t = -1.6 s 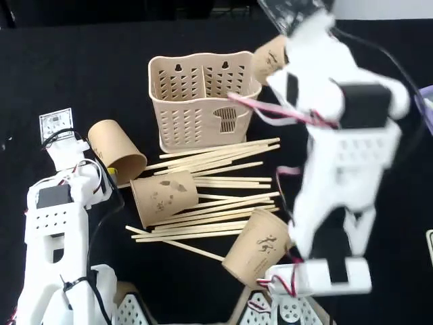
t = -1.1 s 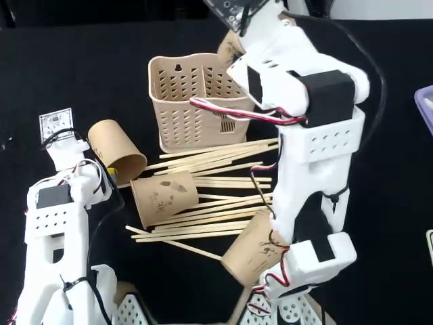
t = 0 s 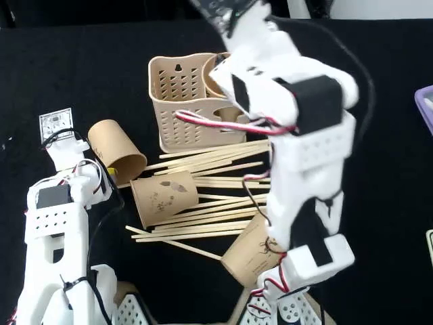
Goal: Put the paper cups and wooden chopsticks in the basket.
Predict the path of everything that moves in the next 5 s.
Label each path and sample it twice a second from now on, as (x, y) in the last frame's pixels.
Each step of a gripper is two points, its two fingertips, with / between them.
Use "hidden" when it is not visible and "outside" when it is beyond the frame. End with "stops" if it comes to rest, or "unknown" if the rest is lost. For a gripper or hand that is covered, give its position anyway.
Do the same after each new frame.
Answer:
brown paper cup: (117, 152) (117, 152) (118, 150) (119, 144) (115, 144) (83, 134) (80, 76) (166, 45) (201, 54) (219, 71) (228, 79)
left gripper: (115, 171)/(114, 180) (114, 172)/(111, 181) (114, 172)/(108, 178) (120, 163)/(106, 161) (115, 153)/(105, 154) (74, 143)/(68, 144) (62, 98)/(52, 97) (144, 63)/(135, 64) (181, 64)/(173, 66) (203, 73)/(195, 75) (213, 78)/(205, 80)
right gripper: (218, 61)/(240, 56) (231, 129)/(248, 122) (241, 184)/(253, 176) (239, 187)/(250, 180) (238, 188)/(249, 181) (245, 185)/(256, 178) (291, 165)/(300, 165) (301, 159)/(310, 161) stops

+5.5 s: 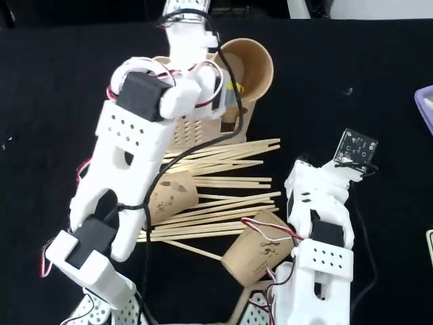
brown paper cup: (242, 72) (241, 72) (240, 71) (234, 74) (230, 77) stops
brown paper cup with leaf print: (163, 198) (163, 198) (163, 198) (163, 198) (163, 198) (163, 198) (163, 198) (163, 193) (166, 192) (169, 191) (170, 187)
left gripper: (242, 87)/(237, 98) (240, 56)/(236, 66) (237, 37)/(234, 46) (235, 30)/(232, 42) (204, 50)/(202, 64) (164, 109)/(162, 122) (138, 173)/(137, 184) (142, 186)/(143, 196) (154, 187)/(153, 198) (162, 185)/(160, 197) (164, 181)/(162, 192)

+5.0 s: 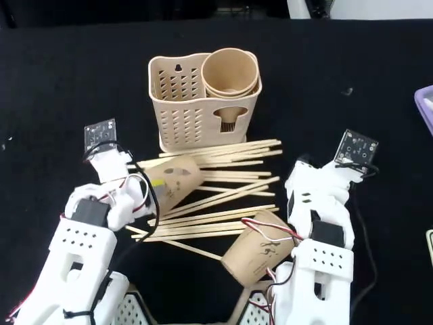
brown paper cup with leaf print: (170, 187) (168, 189) (167, 192) (167, 210) (189, 214) (211, 214) (205, 217) (203, 217) (203, 217) (198, 214) (183, 207)
brown paper cup with lettering: (258, 248) (258, 248) (258, 248) (258, 248) (259, 250) (260, 250) (260, 250) (260, 250) (259, 250) (253, 246) (258, 226)
left gripper: (164, 181)/(162, 192) (159, 187)/(159, 198) (154, 193)/(156, 204) (138, 198)/(138, 208) (157, 204)/(155, 212) (181, 211)/(177, 218) (183, 218)/(180, 225) (175, 216)/(171, 224) (170, 218)/(167, 226) (166, 216)/(163, 224) (164, 215)/(162, 223)
right gripper: (301, 158)/(310, 160) (301, 158)/(310, 160) (301, 158)/(310, 160) (301, 158)/(310, 160) (301, 158)/(310, 160) (302, 158)/(311, 160) (305, 160)/(315, 161) (291, 194)/(305, 188) (271, 228)/(286, 216) (269, 236)/(280, 225) (274, 222)/(280, 214)

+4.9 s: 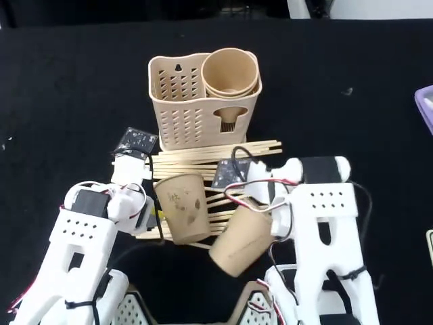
brown paper cup with lettering: (245, 237) (309, 184) (311, 233) (309, 233) (308, 233) (317, 219) (343, 183) (369, 147) (350, 92) (277, 42) (242, 43)
right gripper: (264, 230)/(269, 223) (315, 187)/(323, 181) (323, 224)/(330, 217) (316, 223)/(331, 215) (315, 227)/(327, 221) (324, 216)/(330, 213) (341, 186)/(348, 181) (358, 155)/(366, 149) (335, 105)/(342, 98) (259, 58)/(267, 51) (220, 60)/(229, 53)

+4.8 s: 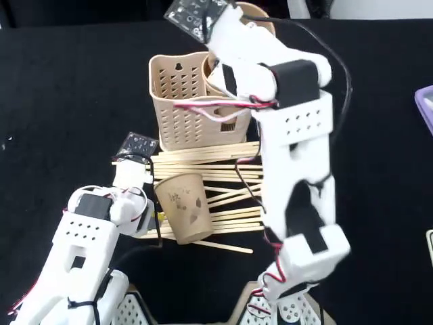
brown paper cup with leaf print: (183, 207) (183, 207) (183, 207) (183, 207) (183, 207) (185, 207) (194, 210) (206, 218) (217, 226) (215, 244) (204, 268)
brown paper cup with lettering: (244, 42) (239, 45) (233, 61) (230, 72) stops
left gripper: (165, 217)/(162, 225) (165, 217)/(162, 225) (165, 217)/(162, 225) (165, 217)/(162, 225) (165, 217)/(162, 225) (106, 186)/(102, 196) (81, 181)/(81, 191) (76, 180)/(76, 190) (76, 180)/(76, 190) (84, 184)/(83, 194) (96, 191)/(93, 200)
right gripper: (222, 59)/(231, 52) (218, 62)/(227, 55) (213, 75)/(223, 68) (212, 73)/(226, 64) (208, 108)/(225, 99) (180, 196)/(189, 182) (181, 206)/(193, 189) (190, 213)/(201, 198) (201, 219)/(211, 206) (208, 215)/(218, 203) (213, 203)/(223, 191)

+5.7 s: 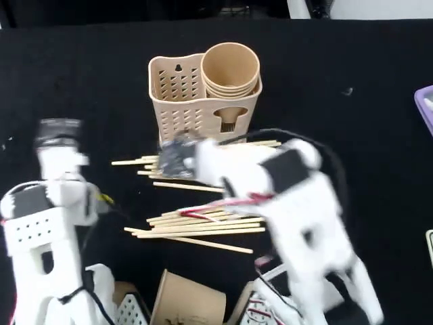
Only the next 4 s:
brown paper cup with leaf print: (188, 303) (189, 296) (189, 296) (189, 303) (188, 310) (191, 310) (196, 307) stops
left gripper: (112, 201)/(108, 209) (162, 232)/(156, 241) (182, 231)/(179, 243) (193, 262)/(183, 275) (203, 278)/(192, 288) (191, 272)/(182, 279) (168, 258)/(159, 263) (154, 275)/(146, 277) (166, 290)/(158, 291)
right gripper: (221, 186)/(230, 174) (286, 191)/(298, 181) (287, 191)/(299, 181) (288, 191)/(299, 182) (297, 191)/(308, 182) (302, 191)/(314, 181) (300, 191)/(312, 181) (300, 191)/(312, 181) (310, 181)/(321, 172)

